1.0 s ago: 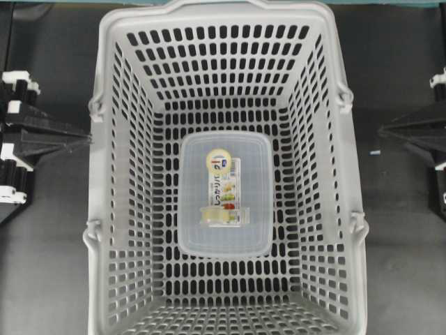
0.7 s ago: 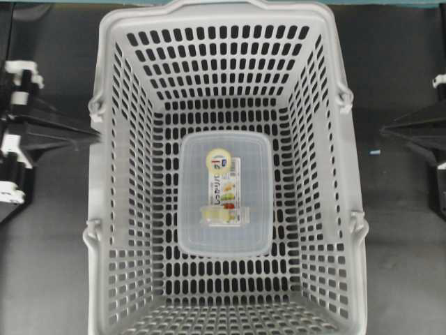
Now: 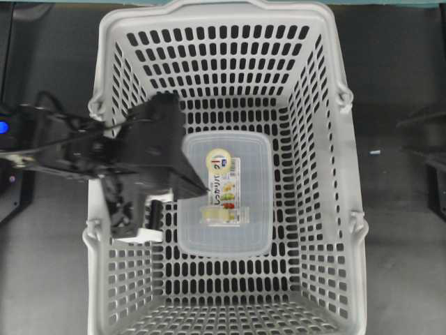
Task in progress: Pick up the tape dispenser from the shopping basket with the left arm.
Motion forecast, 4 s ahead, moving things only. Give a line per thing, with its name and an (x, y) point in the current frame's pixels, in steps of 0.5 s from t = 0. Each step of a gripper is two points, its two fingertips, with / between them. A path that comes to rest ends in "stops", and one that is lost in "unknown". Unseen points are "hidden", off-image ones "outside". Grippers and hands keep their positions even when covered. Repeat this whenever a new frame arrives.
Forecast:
clear tape dispenser: (224, 216) (224, 216) (224, 216) (225, 214) (239, 182) (240, 174) (231, 177) stops
left gripper: (206, 188)/(207, 193) (219, 178)/(221, 230) (220, 191)/(221, 235) (220, 207)/(220, 221) (229, 170)/(229, 186) (231, 163)/(231, 179) (218, 167)/(218, 182) (219, 169)/(219, 184) (220, 170)/(220, 185)
right gripper: (397, 124)/(402, 149) (395, 115)/(401, 159) (394, 114)/(401, 159) (396, 115)/(403, 159) (399, 113)/(405, 158) (401, 112)/(407, 158) (401, 115)/(408, 161) stops

